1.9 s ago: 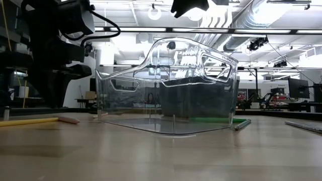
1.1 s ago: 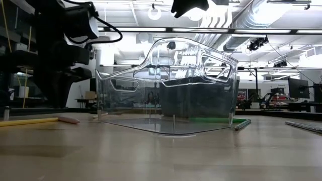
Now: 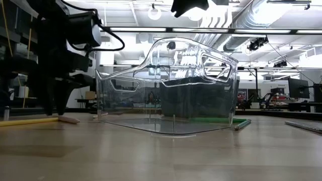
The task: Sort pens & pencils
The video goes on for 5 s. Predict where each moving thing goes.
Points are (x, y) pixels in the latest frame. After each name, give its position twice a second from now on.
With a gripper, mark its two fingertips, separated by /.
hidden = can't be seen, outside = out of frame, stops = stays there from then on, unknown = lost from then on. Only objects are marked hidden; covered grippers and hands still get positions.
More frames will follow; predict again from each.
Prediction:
pink pen: (67, 120) (69, 120) (69, 120) (69, 120) (69, 120) (71, 119) (71, 118) (71, 112) (69, 103) (64, 96) (53, 88)
robot's left gripper: (60, 115)/(50, 115) (61, 118)/(52, 118) (61, 117)/(52, 118) (61, 119)/(52, 120) (60, 120)/(51, 121) (56, 120)/(55, 120) (56, 119)/(54, 120) (51, 119)/(48, 119) (59, 103)/(56, 103) (48, 98)/(46, 97) (42, 90)/(39, 90)

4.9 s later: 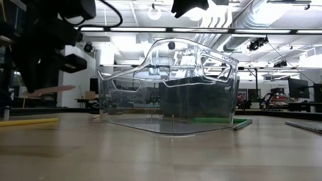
pink pen: (50, 90) (67, 76) (87, 46) (108, 15) hidden hidden hidden hidden hidden hidden hidden
robot's left gripper: (36, 94)/(33, 93) (54, 81)/(51, 81) (74, 55)/(73, 54) (97, 26)/(96, 25) outside outside outside outside outside stops
robot's right gripper: (173, 14)/(176, 18) (173, 14)/(176, 18) (173, 14)/(176, 17) outside outside outside outside outside outside outside outside

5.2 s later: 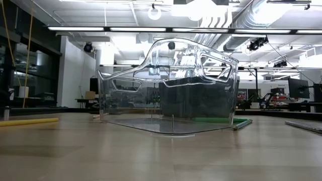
pink pen: hidden hidden hidden hidden (179, 45) (187, 73) (189, 81) (191, 85) hidden hidden hidden
robot's left gripper: outside outside outside outside outside (130, 0)/outside (129, 1)/outside (129, 1)/outside (123, 23)/(120, 21) (120, 60)/(118, 59) (119, 84)/(116, 84)
robot's right gripper: outside outside outside outside (176, 37)/(177, 38) (186, 67)/(187, 68) (192, 72)/(193, 73) (189, 72)/(192, 73) (180, 68)/(183, 70) (171, 33)/(173, 36) outside

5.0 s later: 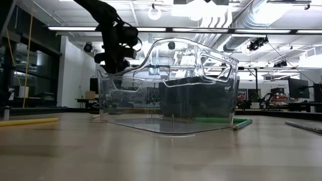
robot's left gripper: (119, 84)/(116, 84) (113, 93)/(109, 93) (107, 101)/(103, 101) (104, 105)/(101, 105) (103, 106)/(100, 106) (102, 107)/(100, 108) (101, 111)/(99, 111) (104, 111)/(102, 111) (97, 112)/(95, 111) (106, 103)/(105, 103) (107, 106)/(106, 106)

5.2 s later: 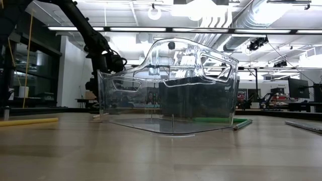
black pen: (105, 113) (105, 113) (105, 113) (105, 113) (106, 111) (113, 100) (127, 76) (142, 49) (151, 20) (158, 0) (159, 1)
robot's left gripper: (107, 107)/(105, 107) (107, 108)/(105, 108) (104, 112)/(103, 112) (102, 114)/(101, 114) (101, 113)/(101, 113) (109, 102)/(108, 101) (127, 81)/(127, 80) (142, 51)/(141, 50) (154, 12)/(154, 11) outside outside

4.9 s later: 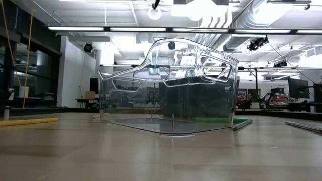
black pen: (158, 1) (159, 1) (159, 1) (159, 1) (166, 12) (180, 39) (193, 65) (193, 83) hidden hidden hidden
robot's left gripper: outside outside outside outside (159, 4)/(159, 2) (148, 6)/(148, 5) (142, 10)/(141, 9) (136, 13)/(135, 12) outside (105, 7)/(104, 4) (103, 17)/(102, 13)
robot's right gripper: outside outside outside outside outside (181, 25)/(182, 25) (191, 56)/(191, 56) (192, 71)/(193, 71) (191, 70)/(194, 72) (183, 32)/(185, 36) outside

